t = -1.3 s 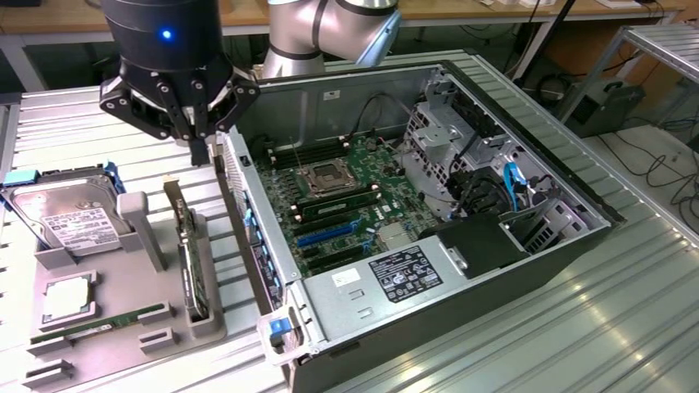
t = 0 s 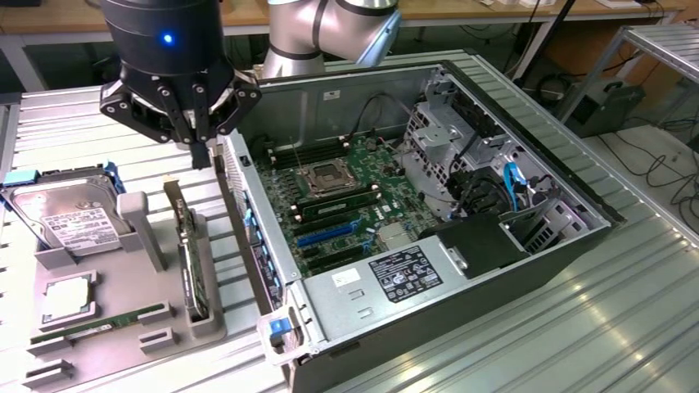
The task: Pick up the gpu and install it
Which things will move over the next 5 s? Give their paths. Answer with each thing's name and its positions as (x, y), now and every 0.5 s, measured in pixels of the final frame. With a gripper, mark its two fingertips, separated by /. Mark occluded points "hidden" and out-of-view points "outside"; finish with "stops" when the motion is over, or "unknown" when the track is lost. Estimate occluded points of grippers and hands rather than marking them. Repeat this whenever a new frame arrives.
gripper: (203, 162)/(203, 162) (204, 163)/(203, 163) (204, 163)/(203, 163) (206, 172)/(206, 172) (209, 182)/(208, 182) (209, 183)/(209, 183) stops

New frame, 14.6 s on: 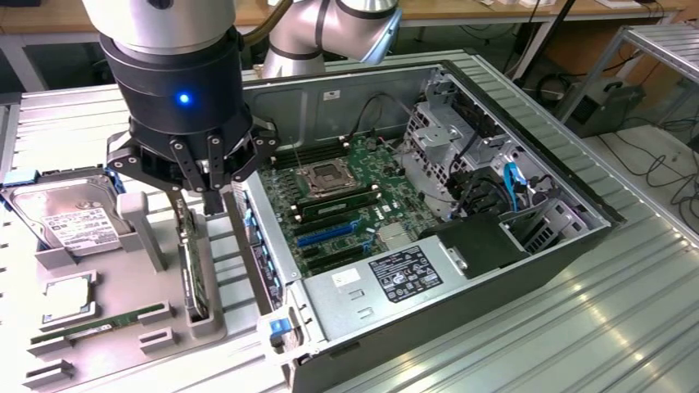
gripper: (216, 207)/(215, 207) (216, 207)/(215, 207) (216, 207)/(215, 207) (225, 205)/(206, 209) (233, 203)/(197, 210) (230, 204)/(194, 211) (226, 206)/(190, 213) (224, 208)/(188, 215) (222, 209)/(187, 216) stops

